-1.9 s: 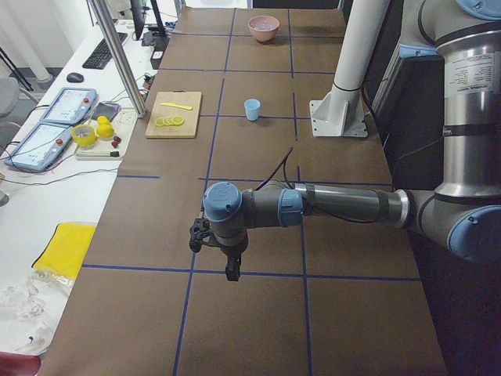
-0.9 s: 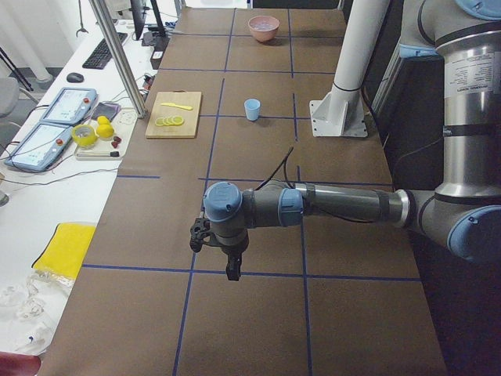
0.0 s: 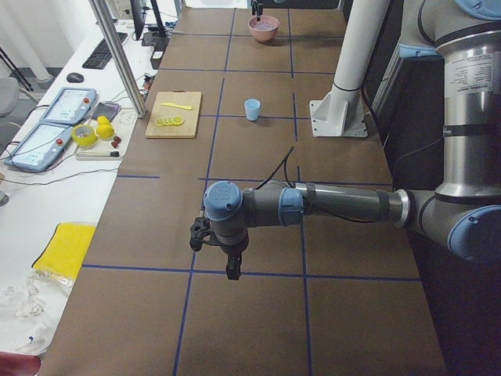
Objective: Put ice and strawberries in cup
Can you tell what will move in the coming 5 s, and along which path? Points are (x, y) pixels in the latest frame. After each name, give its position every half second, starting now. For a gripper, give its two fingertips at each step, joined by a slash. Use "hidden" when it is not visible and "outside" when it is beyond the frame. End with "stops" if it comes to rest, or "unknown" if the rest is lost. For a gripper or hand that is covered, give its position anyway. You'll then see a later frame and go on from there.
robot's right gripper: (256, 20)/(251, 14) (257, 23)/(253, 18) (258, 25)/(254, 20) (258, 25)/(257, 23) (253, 20)/(252, 19) (244, 13)/(243, 12) (239, 32)/(239, 30) (246, 68)/(246, 66) (255, 91)/(255, 88) (252, 98)/(253, 96) (252, 100)/(253, 95)

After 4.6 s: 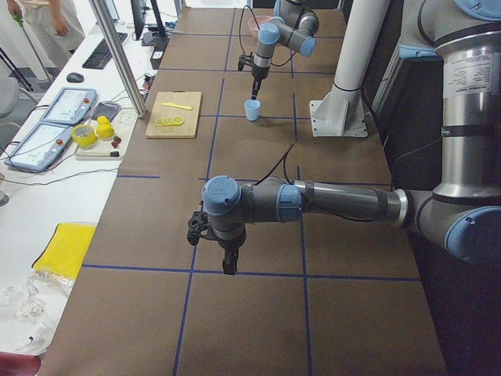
robot's right gripper: (252, 99)/(253, 96) (252, 100)/(253, 95) (250, 99)/(252, 87) (240, 76)/(240, 66) (244, 44)/(239, 35) (257, 25)/(252, 18) (266, 24)/(261, 18) (266, 26)/(262, 20) stops

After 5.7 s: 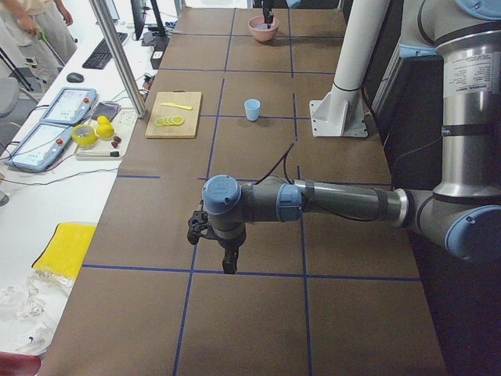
robot's right gripper: (266, 27)/(263, 22) (265, 26)/(263, 24) (262, 20)/(261, 19) (251, 12)/(251, 10) (242, 30)/(241, 28) (247, 66)/(248, 64) (252, 89)/(253, 87) (253, 95)/(254, 93) (253, 101)/(253, 98) (252, 103)/(254, 96) (247, 96)/(250, 85)

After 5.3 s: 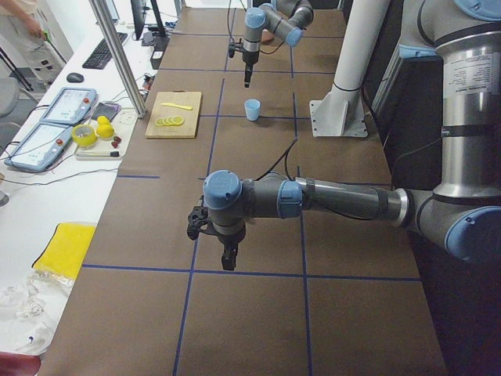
robot's right gripper: (245, 83)/(246, 73) (246, 52)/(242, 43) (253, 27)/(247, 20) (259, 19)/(253, 12) (261, 22)/(256, 16) (265, 22)/(260, 17) (264, 22)/(260, 17) stops

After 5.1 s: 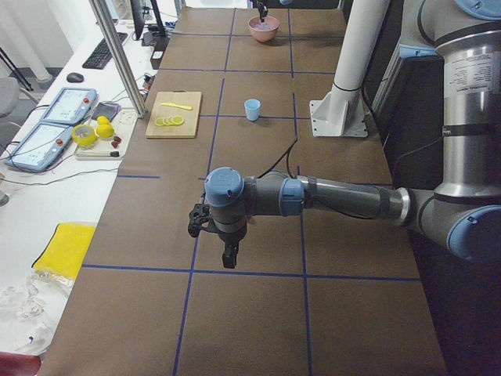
robot's left gripper: (233, 264)/(239, 236) (233, 263)/(239, 235) (233, 263)/(239, 235) (232, 263)/(238, 235) (232, 263)/(238, 235) (233, 263)/(238, 235) (233, 263)/(239, 235) (233, 264)/(239, 236) (231, 261)/(237, 234) (218, 253)/(227, 226) (210, 246)/(221, 220)
robot's right gripper: (260, 20)/(258, 19) (252, 14)/(251, 12) (243, 30)/(242, 29) (245, 65)/(245, 63) (248, 90)/(249, 87) (251, 98)/(251, 95) (252, 100)/(253, 95) (246, 97)/(249, 87) (228, 74)/(230, 64) (222, 39)/(220, 31) (235, 11)/(231, 4)

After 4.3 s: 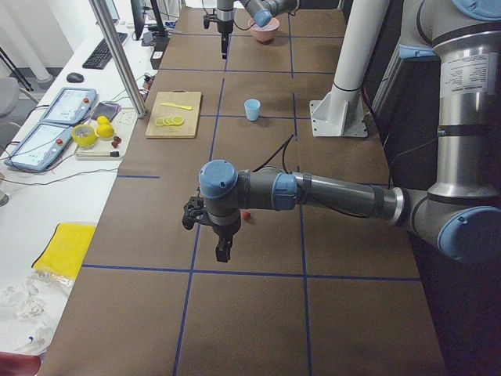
robot's left gripper: (225, 257)/(233, 230) (213, 249)/(223, 223) (208, 244)/(219, 218) (212, 228)/(224, 205) (227, 224)/(234, 203) (235, 222)/(240, 203) (241, 221)/(244, 202) (245, 221)/(249, 202) (246, 222)/(249, 204) (246, 223)/(249, 206) (247, 218)/(248, 211)
robot's right gripper: (222, 54)/(222, 46) (226, 22)/(223, 15) (246, 2)/outside outside stops

